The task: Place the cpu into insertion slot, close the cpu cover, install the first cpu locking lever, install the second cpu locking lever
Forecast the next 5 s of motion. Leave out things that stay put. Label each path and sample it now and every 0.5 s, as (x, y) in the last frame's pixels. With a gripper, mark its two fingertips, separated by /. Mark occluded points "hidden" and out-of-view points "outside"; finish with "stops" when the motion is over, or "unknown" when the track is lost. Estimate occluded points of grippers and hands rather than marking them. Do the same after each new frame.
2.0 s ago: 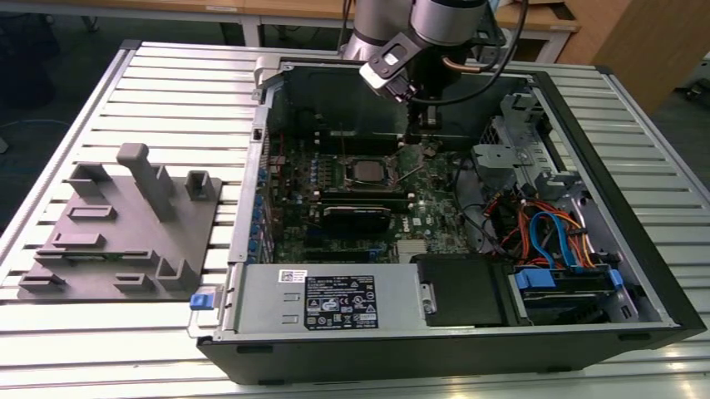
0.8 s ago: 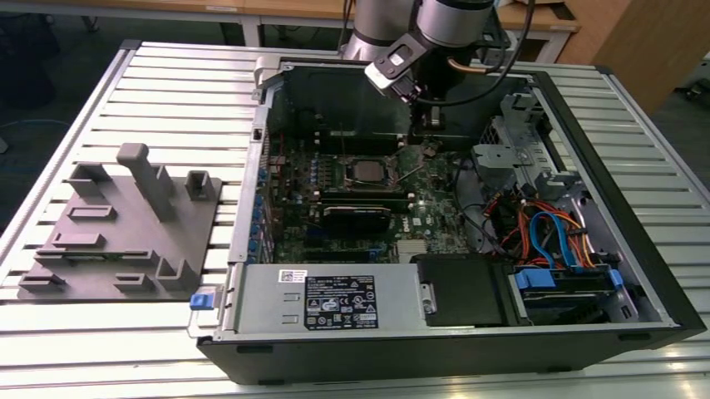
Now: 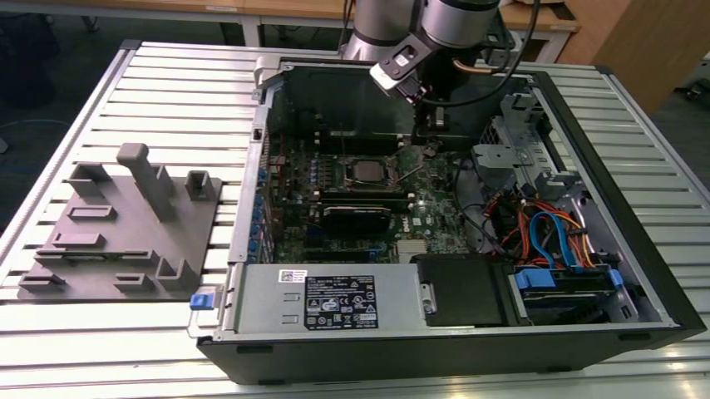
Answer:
gripper: (415, 149)/(415, 149) (416, 150)/(416, 150) (416, 150)/(416, 150) (417, 150)/(417, 150) (419, 151)/(419, 151) (424, 151)/(424, 151) (427, 152)/(427, 152) stops

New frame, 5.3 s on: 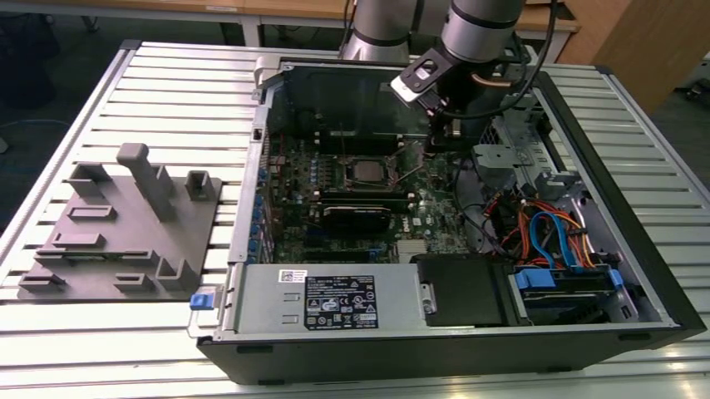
gripper: (428, 156)/(428, 156) (426, 156)/(426, 156) (424, 156)/(424, 156) (423, 156)/(423, 156) (422, 156)/(422, 156) (421, 156)/(421, 156) (420, 156)/(420, 156) (418, 156)/(418, 156) stops

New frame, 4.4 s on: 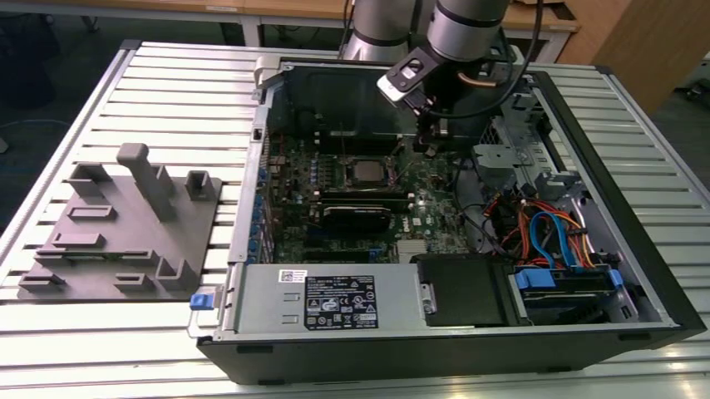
metal cpu cover: (402, 157) (401, 157) (400, 156) (398, 156) (397, 156) (396, 156) (396, 156) (395, 156) (394, 155) (391, 157) (384, 161)

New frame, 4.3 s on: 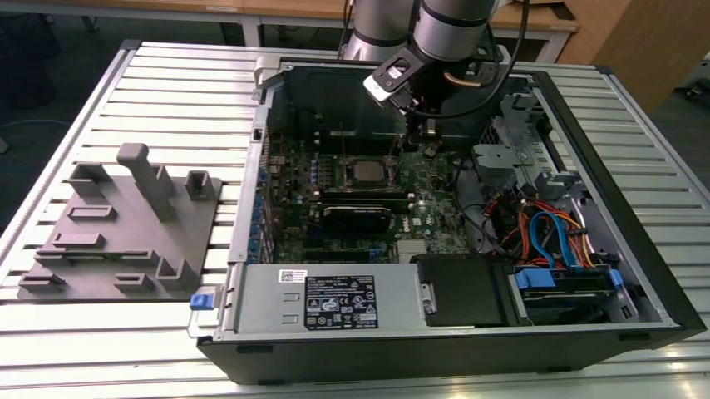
metal cpu cover: (394, 155) (387, 159) (380, 164) (373, 168) stops
gripper: (407, 156)/(407, 156) (406, 156)/(406, 156) (405, 156)/(405, 156) (403, 156)/(403, 156) (403, 156)/(403, 156) (399, 156)/(399, 156) (394, 157)/(394, 157) (391, 158)/(391, 158) (386, 160)/(386, 160) (378, 160)/(378, 160) (368, 161)/(368, 161)

